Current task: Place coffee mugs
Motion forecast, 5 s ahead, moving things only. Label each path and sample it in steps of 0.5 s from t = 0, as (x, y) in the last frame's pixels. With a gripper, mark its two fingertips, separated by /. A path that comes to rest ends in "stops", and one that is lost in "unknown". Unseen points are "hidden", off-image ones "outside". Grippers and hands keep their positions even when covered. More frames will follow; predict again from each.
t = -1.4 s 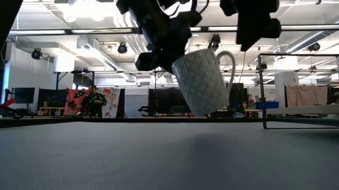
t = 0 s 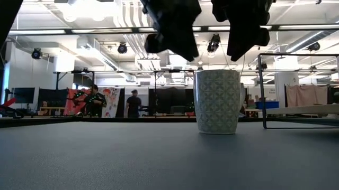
patterned ceramic mug: (218, 102) (223, 99) (228, 96) (250, 80) (292, 60) (317, 65) (322, 72) (324, 73) stops
robot's left gripper: (196, 59)/(199, 56) (160, 37)/(162, 34) (151, 17)/(153, 14) (147, 19)/(149, 17) (147, 20)/(149, 17) (147, 20)/(150, 17) stops
robot's right gripper: (230, 54)/(233, 58) (221, 70)/(224, 73) (217, 94)/(218, 95) (241, 86)/(241, 86) (276, 65)/(276, 65) (291, 68)/(290, 68) (306, 75)/(304, 75) (301, 74)/(300, 74) (306, 74)/(305, 74) (303, 74)/(302, 74) (306, 73)/(300, 74)

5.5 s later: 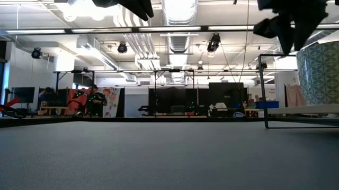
robot's left gripper: (149, 19)/(152, 17) (147, 16)/(150, 13) (125, 18)/(128, 16) (122, 13)/(124, 12) (117, 21)/(119, 20) (116, 22)/(119, 21) (117, 22)/(120, 21) (117, 22)/(120, 21) (119, 22)/(121, 22) (135, 24)/(137, 24) (127, 25)/(129, 25)
robot's right gripper: (296, 51)/(289, 53) (271, 6)/(267, 10) (268, 13)/(265, 18) (258, 12)/(256, 16) (264, 11)/(262, 16) (271, 19)/(268, 24) (270, 24)/(268, 29) (270, 25)/(267, 30) (270, 25)/(267, 30) (268, 45)/(265, 45) (268, 39)/(265, 40)

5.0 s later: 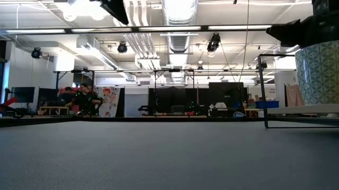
robot's left gripper: (127, 25)/(129, 25) (149, 39)/(149, 37) (130, 50)/(129, 49) (110, 59)/(109, 57) (107, 58)/(107, 56) (109, 64)/(109, 63) (115, 63)/(115, 62) (125, 61)/(125, 59) (154, 42)/(154, 40) outside outside

